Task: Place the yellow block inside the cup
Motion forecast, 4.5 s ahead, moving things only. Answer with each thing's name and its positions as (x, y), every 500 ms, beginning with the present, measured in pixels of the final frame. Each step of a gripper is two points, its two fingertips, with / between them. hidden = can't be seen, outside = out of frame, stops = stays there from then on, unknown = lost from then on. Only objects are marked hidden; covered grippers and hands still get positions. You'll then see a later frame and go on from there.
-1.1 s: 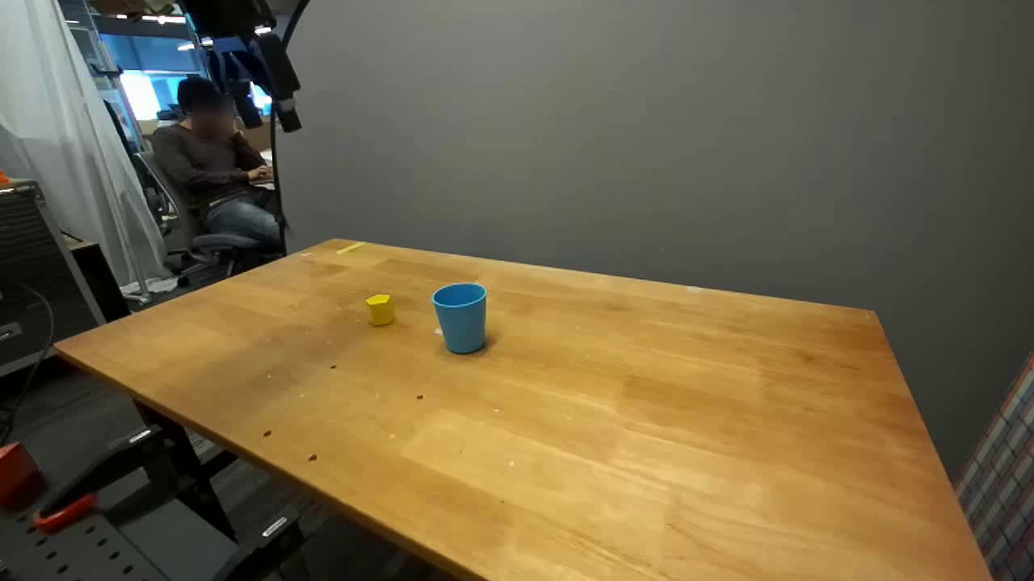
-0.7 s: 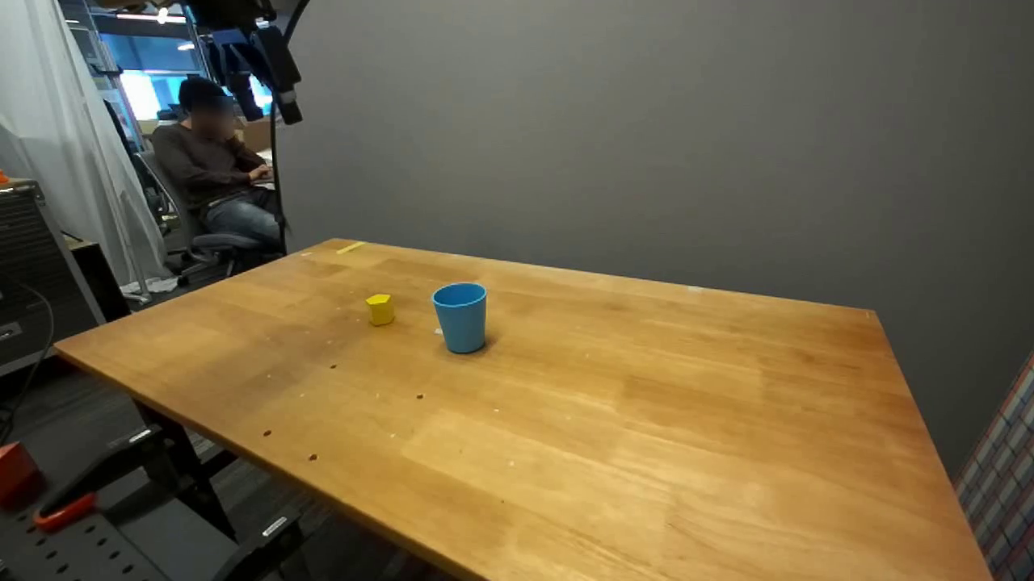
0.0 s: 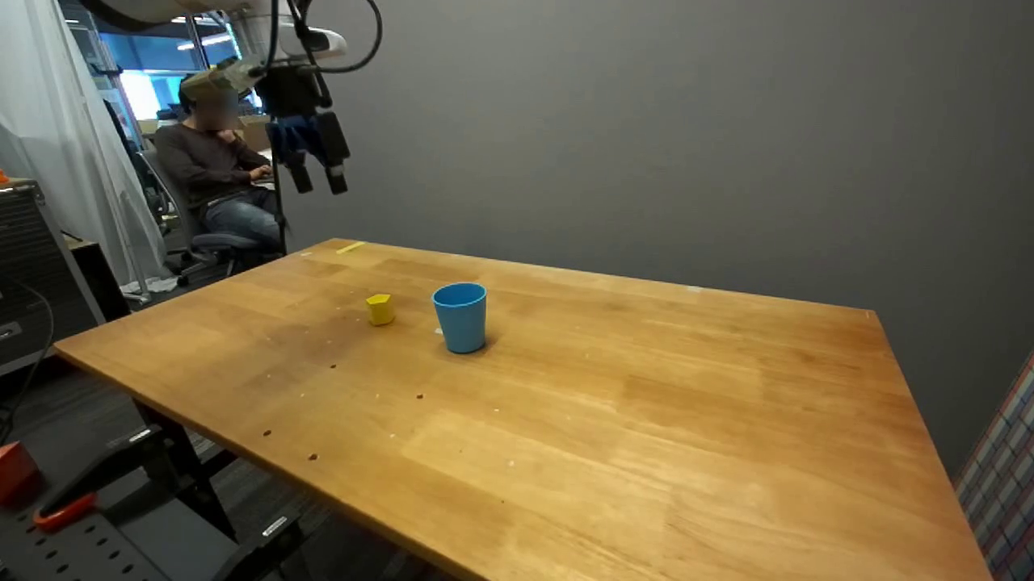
yellow block: (380, 310) (380, 310) (380, 310) (380, 310) (389, 287) (411, 231) (429, 228) (439, 258) hidden hidden
gripper: (341, 192)/(309, 192) (379, 247)/(352, 240) (385, 294)/(362, 285) (389, 315)/(375, 308) (388, 301)/(380, 297) (420, 217)/(417, 218) (435, 227)/(437, 229) (448, 262)/(451, 262) (449, 269)/(453, 267) (431, 214)/(428, 212)

